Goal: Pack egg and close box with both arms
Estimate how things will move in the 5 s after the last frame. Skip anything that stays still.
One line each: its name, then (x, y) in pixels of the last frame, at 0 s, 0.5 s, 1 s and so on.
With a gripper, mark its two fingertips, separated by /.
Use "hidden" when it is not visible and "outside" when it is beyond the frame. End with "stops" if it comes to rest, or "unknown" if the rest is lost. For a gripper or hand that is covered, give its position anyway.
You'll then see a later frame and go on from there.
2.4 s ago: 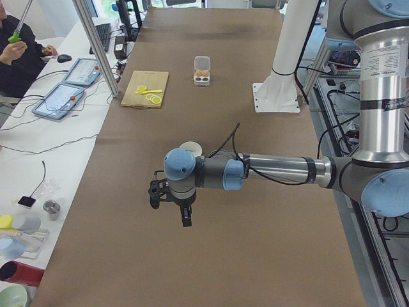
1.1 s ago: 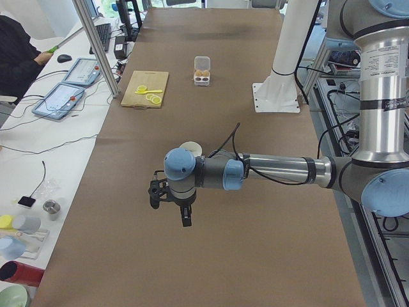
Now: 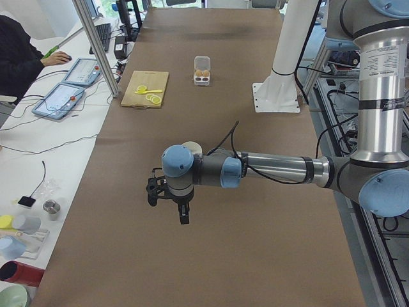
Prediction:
robot's left gripper: (185, 219)/(184, 196) (180, 206)/(180, 183) (170, 180)/(173, 159) (174, 153)/(175, 136) (182, 153)/(182, 138) (186, 154)/(187, 141) (187, 156)/(188, 144) (188, 158)/(188, 146) (187, 158)/(188, 147) stops

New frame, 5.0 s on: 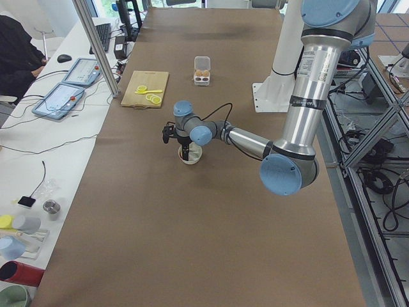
brown egg: (184, 155) (184, 155) (184, 155) (183, 155) (183, 154) (183, 154) (183, 154) (183, 153) (185, 151) (185, 136) (186, 115)
robot's left gripper: (186, 161)/(187, 149) (186, 161)/(187, 150) (186, 160)/(187, 151) (186, 159)/(187, 151) (186, 159)/(187, 151) (186, 159)/(186, 150) (185, 159)/(186, 150) (184, 158)/(185, 151) (186, 156)/(186, 149) (191, 148)/(192, 140) (184, 117)/(184, 110)

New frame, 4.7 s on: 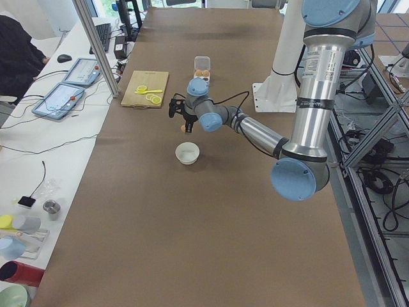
brown egg: (185, 129) (187, 107) (192, 88) (199, 75) (199, 73) (199, 72) (199, 72) (199, 72) (199, 74) (199, 76) (198, 78)
robot's left gripper: (189, 139)/(190, 131) (186, 107)/(187, 100) (197, 90)/(198, 83) (199, 79)/(200, 73) (199, 76)/(200, 70) (199, 76)/(200, 71) (199, 79)/(200, 73) (200, 76)/(201, 70) (201, 77)/(202, 71) (202, 78)/(204, 66) (199, 76)/(201, 64)

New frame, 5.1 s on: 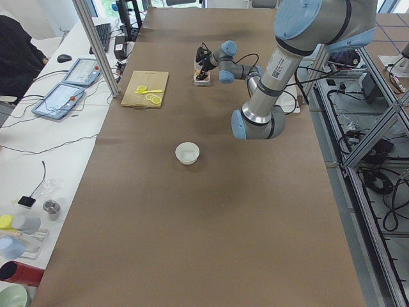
robot's left gripper: (197, 79)/(199, 66) (183, 86)/(185, 73) (171, 87)/(173, 74) (169, 89)/(171, 75) (168, 90)/(170, 76) (169, 93)/(170, 79) (169, 96)/(171, 83) (162, 119)/(166, 106) (149, 156)/(156, 141) (152, 193)/(160, 175) (157, 215)/(162, 195)
robot's right gripper: (200, 7)/(200, 4) (201, 15)/(201, 13) (201, 39)/(201, 39) (200, 57)/(200, 57) (202, 66)/(202, 66) (199, 69)/(199, 69) (193, 66)/(194, 65) (182, 50)/(184, 46) (186, 31)/(186, 25) (198, 12)/(198, 7) (205, 7)/(206, 2)

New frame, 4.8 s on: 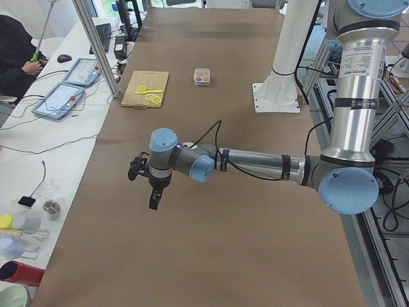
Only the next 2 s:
robot's left gripper: (155, 209)/(161, 191) (163, 214)/(167, 193) (169, 214)/(173, 192) (171, 215)/(174, 194) (171, 217)/(175, 195)

